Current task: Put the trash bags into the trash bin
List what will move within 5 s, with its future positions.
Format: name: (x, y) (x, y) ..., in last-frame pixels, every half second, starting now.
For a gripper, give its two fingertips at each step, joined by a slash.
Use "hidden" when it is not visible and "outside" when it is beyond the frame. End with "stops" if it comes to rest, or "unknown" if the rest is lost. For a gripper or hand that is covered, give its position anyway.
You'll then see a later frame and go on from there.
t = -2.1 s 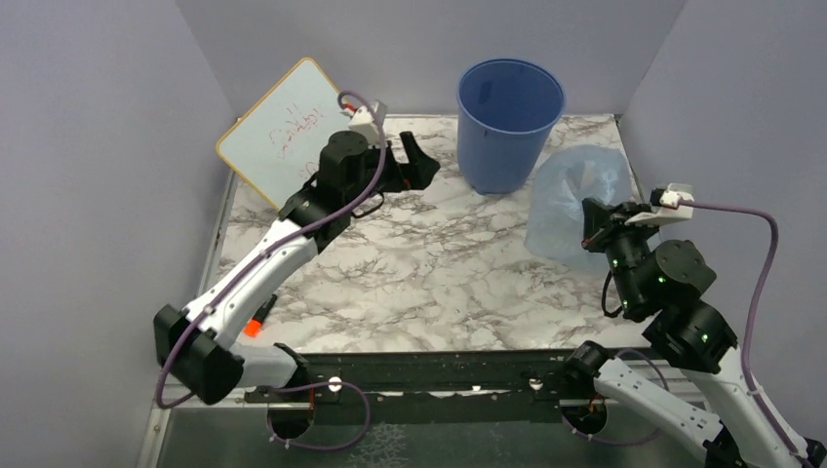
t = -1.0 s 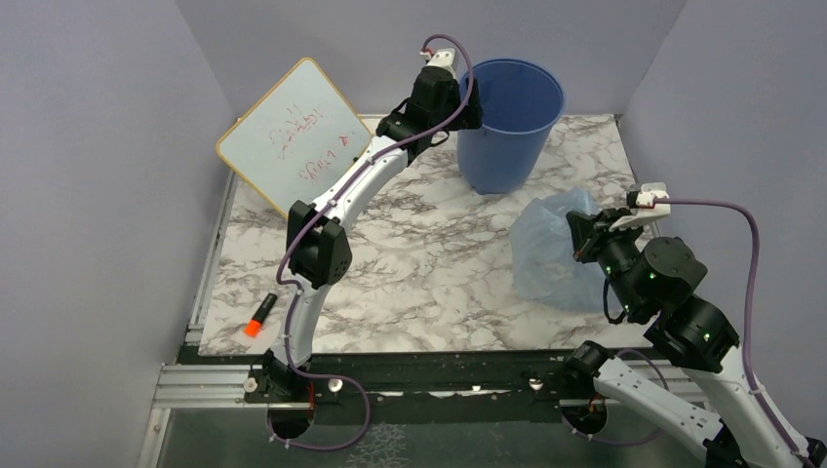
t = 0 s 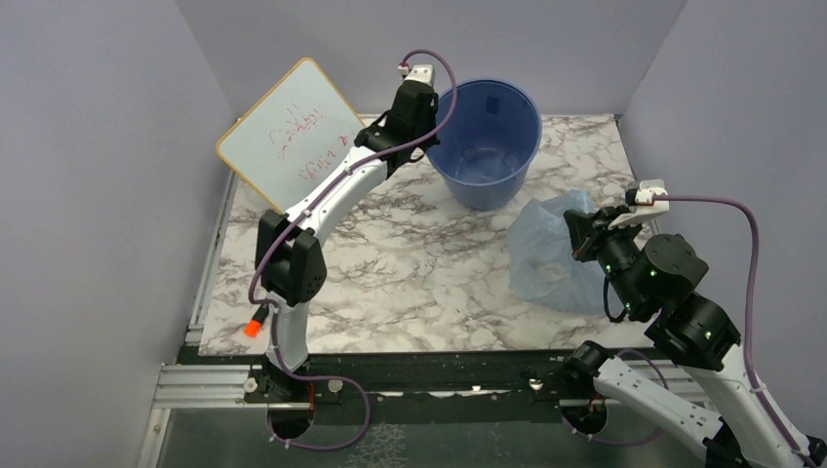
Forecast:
blue trash bin: (485, 141) (424, 201) (408, 223) (406, 220) (412, 209) stops
light blue plastic bag: (556, 253) (554, 253) (540, 258) (527, 264) (521, 273) (521, 277) (526, 287) (523, 284) (535, 281) (539, 295) (538, 310)
robot's left gripper: (427, 130)/(428, 130) (372, 181)/(373, 181) (352, 207)/(354, 206) (352, 205)/(353, 204) (353, 199)/(357, 198) (345, 185)/(377, 177) (388, 207)/(410, 231) (440, 292)/(457, 330) (446, 281)/(466, 320) (461, 279)/(474, 324) (481, 304)/(485, 349)
robot's right gripper: (568, 210)/(569, 209) (566, 209)/(567, 208) (519, 210)/(519, 210) (512, 214)/(512, 214) (513, 213)/(513, 213) (516, 218)/(516, 218) (529, 253)/(529, 253) (529, 217)/(529, 217) (569, 228)/(569, 228) (549, 261)/(549, 261) (547, 264)/(547, 263)

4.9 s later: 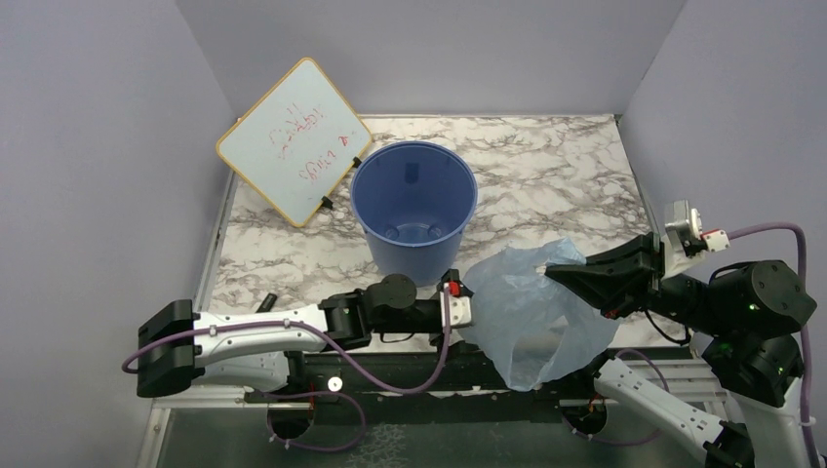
light blue plastic bag: (538, 312) (542, 301) (526, 253) (556, 216) (563, 181) (503, 153) (459, 165) (446, 163) (436, 173) (426, 182) (418, 184)
robot's left gripper: (479, 300)/(483, 346) (498, 313)/(498, 313) (520, 238)/(520, 238) (566, 184)/(566, 184) (547, 153)/(547, 153) (483, 139)/(483, 139) (440, 146)/(440, 146) (405, 151)/(405, 151) (407, 181)/(407, 181) (400, 185)/(413, 193) (357, 169)/(393, 184)
robot's right gripper: (547, 264)/(547, 264) (542, 251)/(542, 250) (554, 236)/(554, 236) (575, 235)/(575, 235) (562, 220)/(562, 220) (533, 205)/(533, 205) (501, 157)/(501, 157) (479, 133)/(479, 133) (458, 135)/(458, 135) (436, 141)/(436, 141) (428, 130)/(428, 130)

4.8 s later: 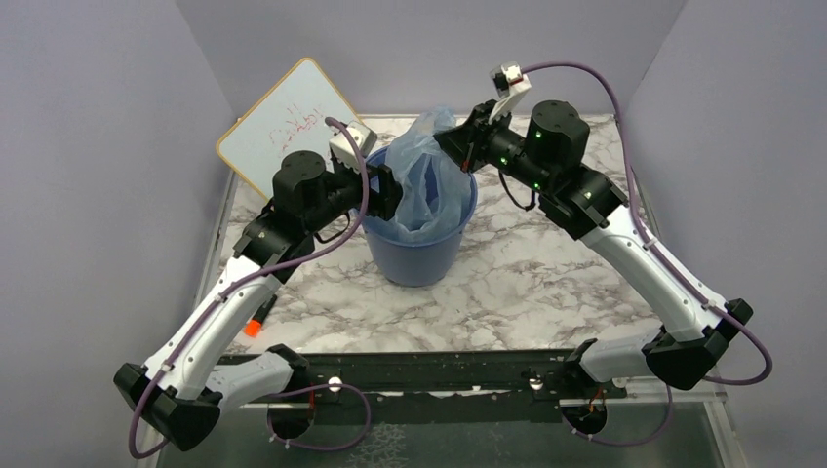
blue trash bin: (415, 209) (415, 209) (415, 209) (415, 209) (416, 213) (426, 225) (438, 233) (448, 230) stops
light blue plastic bag: (421, 182) (412, 187) (407, 208) (412, 221) (414, 228) (421, 225) (436, 224) (447, 222) stops
robot's left gripper: (381, 169)/(409, 185) (327, 175)/(371, 187) (306, 187)/(352, 193) (322, 193)/(365, 202) (345, 199)/(374, 206) (374, 196)/(375, 196) (387, 190)/(387, 190) (380, 199)/(382, 199) (365, 199)/(402, 205) (412, 199)/(434, 242) (440, 206)/(450, 235)
robot's right gripper: (434, 136)/(434, 136) (409, 155)/(409, 155) (400, 211)/(400, 210) (415, 233)/(415, 233) (421, 241)/(421, 241) (423, 180)/(423, 179) (434, 180)/(435, 180) (448, 185)/(448, 185) (446, 188)/(446, 188) (446, 187)/(446, 187) (438, 196)/(439, 195)

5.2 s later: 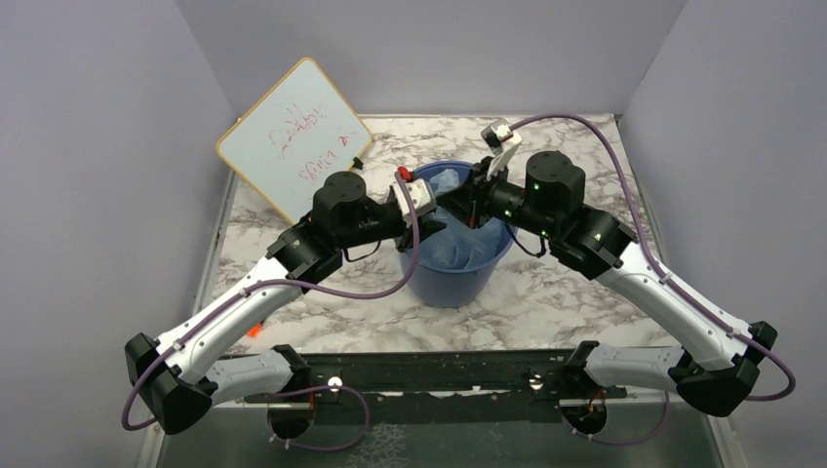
robot's left gripper: (443, 213)/(447, 224) (428, 205)/(428, 205) (425, 211)/(427, 213) (422, 213)/(422, 213) (424, 211)/(424, 211) (424, 211)/(424, 211) (418, 208)/(418, 208) (387, 192)/(393, 196) (408, 163)/(442, 194) (429, 167)/(459, 197) (438, 177)/(440, 178)
robot's right gripper: (436, 199)/(438, 197) (456, 202)/(459, 199) (439, 213)/(450, 205) (443, 216)/(464, 201) (445, 219)/(470, 200) (429, 238)/(448, 216) (472, 207)/(473, 206) (516, 187)/(517, 187) (501, 189)/(502, 189) (491, 193)/(493, 192) (489, 190)/(490, 190)

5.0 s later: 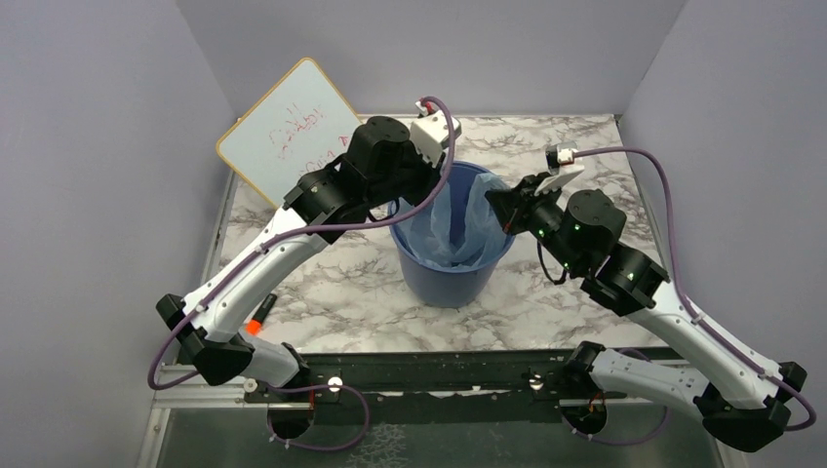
robot's left gripper: (439, 176)/(441, 178) (367, 172)/(367, 172) (363, 194)/(363, 194) (369, 202)/(376, 205) (372, 203)/(379, 207) (375, 206)/(382, 210) (376, 207)/(383, 211) (365, 212)/(371, 215) (357, 215)/(377, 222) (336, 177)/(375, 197) (348, 151)/(387, 177)
robot's right gripper: (488, 190)/(490, 190) (550, 172)/(552, 173) (555, 192)/(561, 193) (538, 196)/(571, 190) (505, 177)/(536, 156) (491, 181)/(510, 149) (496, 150)/(496, 150) (577, 162)/(577, 162) (573, 193)/(573, 193) (562, 201)/(562, 201) (562, 202)/(562, 202)

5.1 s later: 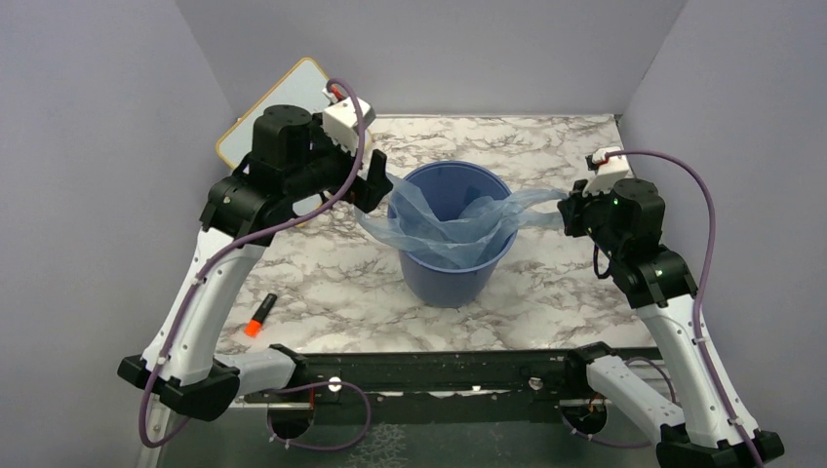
light blue plastic bag: (452, 226) (453, 223) (455, 219) (455, 212) (454, 210) stops
robot's left gripper: (355, 158)/(392, 184) (360, 183)/(376, 197) (351, 199)/(351, 199) (352, 182)/(352, 182) (365, 207)/(365, 207) (370, 191)/(370, 191) (359, 178)/(359, 178) (360, 203)/(360, 203) (358, 228)/(367, 230) (352, 216)/(375, 219) (330, 207)/(363, 213)
robot's right gripper: (562, 202)/(562, 202) (561, 203)/(561, 203) (576, 185)/(576, 185) (566, 164)/(566, 164) (542, 198)/(542, 198) (538, 197)/(538, 197) (544, 180)/(544, 180) (540, 193)/(543, 193) (546, 214)/(555, 216) (546, 184)/(562, 188) (514, 163)/(524, 174)

